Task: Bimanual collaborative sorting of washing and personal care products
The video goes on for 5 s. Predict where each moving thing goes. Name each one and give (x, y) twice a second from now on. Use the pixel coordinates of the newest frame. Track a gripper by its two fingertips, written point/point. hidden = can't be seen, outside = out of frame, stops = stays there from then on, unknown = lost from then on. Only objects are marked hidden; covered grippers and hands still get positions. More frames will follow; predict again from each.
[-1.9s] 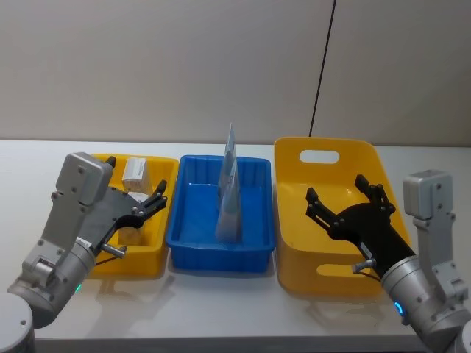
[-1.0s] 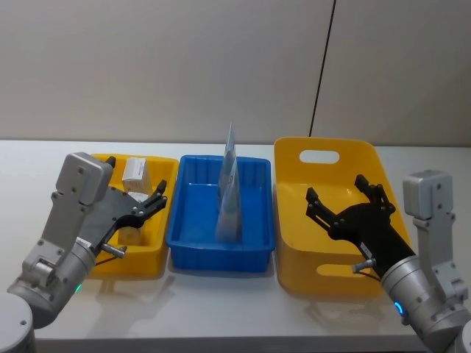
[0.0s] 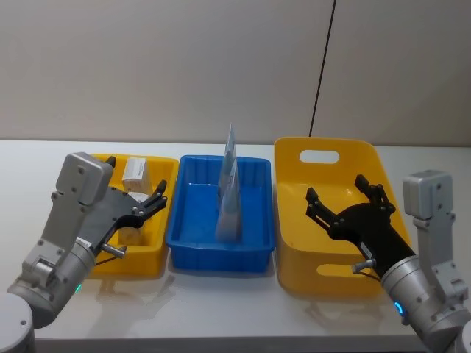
white Safeguard soap box: (134, 218) (134, 218) (134, 218) (134, 218) (134, 218) (134, 218) (133, 218) (133, 218) (132, 217) (132, 210) (136, 193)
robot's left gripper: (114, 160)/(162, 183) (114, 162)/(161, 185) (111, 180)/(157, 200) (115, 199)/(159, 220) (111, 206)/(153, 229) (106, 204)/(148, 225) (108, 203)/(150, 221) (109, 199)/(148, 215) (119, 202)/(139, 210) (121, 201)/(137, 208) (122, 170)/(137, 178)

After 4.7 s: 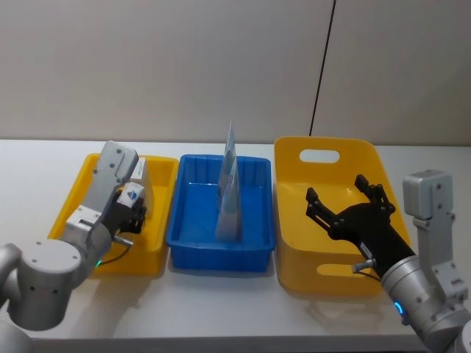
white Safeguard soap box: (132, 207) (139, 184) (145, 160) (163, 167) (193, 196) (223, 235) (235, 257) (247, 279) (255, 293) stops
robot's left gripper: (122, 194)/(137, 200) (122, 156)/(138, 165) (135, 133)/(150, 144) (159, 140)/(171, 156) (190, 167)/(199, 186) (225, 206)/(230, 229) (253, 244)/(253, 269) (263, 259)/(262, 284) (265, 263)/(263, 289) stops
robot's right gripper: (311, 190)/(358, 176) (311, 190)/(358, 176) (311, 190)/(358, 176) (311, 190)/(358, 176) (311, 190)/(358, 176) (311, 190)/(358, 176) (311, 190)/(358, 176) (311, 190)/(358, 176) (310, 190)/(358, 176) (307, 202)/(352, 183) (315, 231)/(354, 201)

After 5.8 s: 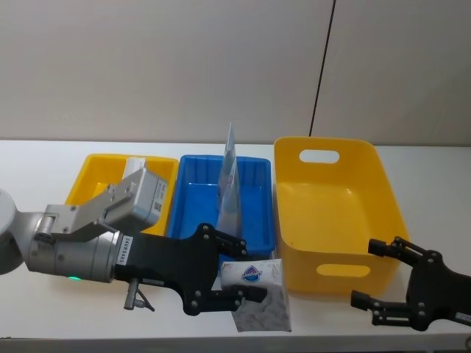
white Safeguard soap box: (255, 295) (255, 295) (255, 295) (255, 295) (255, 295) (255, 295) (255, 295) (256, 294) (257, 292) (262, 291) (273, 289)
robot's left gripper: (266, 265)/(264, 290) (266, 265)/(264, 291) (266, 265)/(264, 290) (266, 265)/(264, 290) (266, 265)/(264, 291) (266, 265)/(264, 291) (266, 265)/(264, 291) (266, 265)/(264, 291) (266, 265)/(264, 290) (268, 254)/(265, 303) (266, 240)/(262, 309)
robot's right gripper: (351, 293)/(369, 243) (350, 307)/(362, 250) (323, 324)/(336, 262) (296, 339)/(308, 274) (276, 336)/(289, 271) (264, 328)/(278, 265) (256, 323)/(271, 261) (255, 313)/(265, 270) (258, 303)/(263, 281) (257, 302)/(263, 281) (267, 303)/(273, 283)

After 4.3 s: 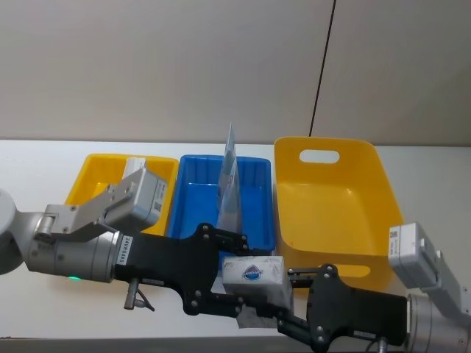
white Safeguard soap box: (258, 291) (269, 290) (279, 288) (297, 263) (325, 221) (346, 191) (364, 165) (383, 140) (382, 141) (376, 158) (365, 175)
robot's left gripper: (268, 259)/(265, 297) (267, 246)/(262, 312) (261, 225)/(261, 292) (248, 200)/(258, 261) (249, 194)/(264, 251) (250, 188)/(268, 242) (225, 190)/(244, 242) (202, 198)/(222, 249) (194, 201)/(215, 250) stops
robot's right gripper: (258, 303)/(263, 281) (261, 302)/(266, 282) (277, 302)/(283, 282) (295, 273)/(304, 256) (319, 231)/(332, 217) (352, 186)/(367, 176) (380, 153)/(398, 146) (381, 143)/(398, 138) (374, 147)/(391, 144) (368, 166)/(384, 164) (357, 183)/(373, 181)

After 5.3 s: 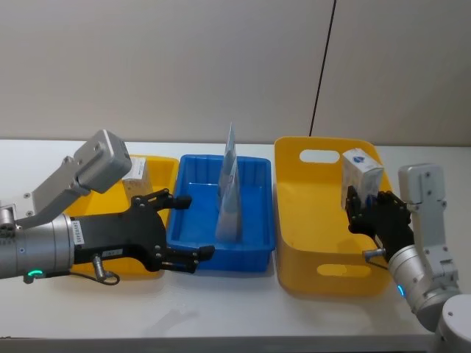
white Safeguard soap box: (361, 182) (311, 196) (303, 191) stops
robot's right gripper: (354, 188)/(370, 185) (341, 193)/(379, 185) (335, 195)/(382, 186) (307, 189)/(354, 178) (274, 183)/(320, 172) (247, 185)/(292, 172) (229, 187)/(272, 171) (220, 190)/(263, 174) (214, 194)/(256, 177) (209, 192)/(249, 176) (217, 188)/(237, 179)

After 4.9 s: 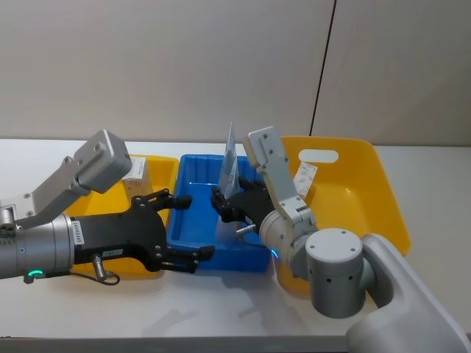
light blue and white refill pouch: (230, 203) (226, 202) (228, 198) (236, 177) (252, 140) (295, 114) (330, 117) (348, 138) (349, 169) (358, 236) (366, 254)
robot's right gripper: (214, 188)/(240, 178) (225, 185)/(230, 183) (229, 183)/(231, 182) (241, 157)/(243, 156) (258, 111)/(260, 110) (306, 78)/(309, 77) (350, 94)/(353, 94) (367, 117)/(370, 117) (360, 136)/(362, 135) (343, 144)/(360, 140) (328, 149)/(368, 139)

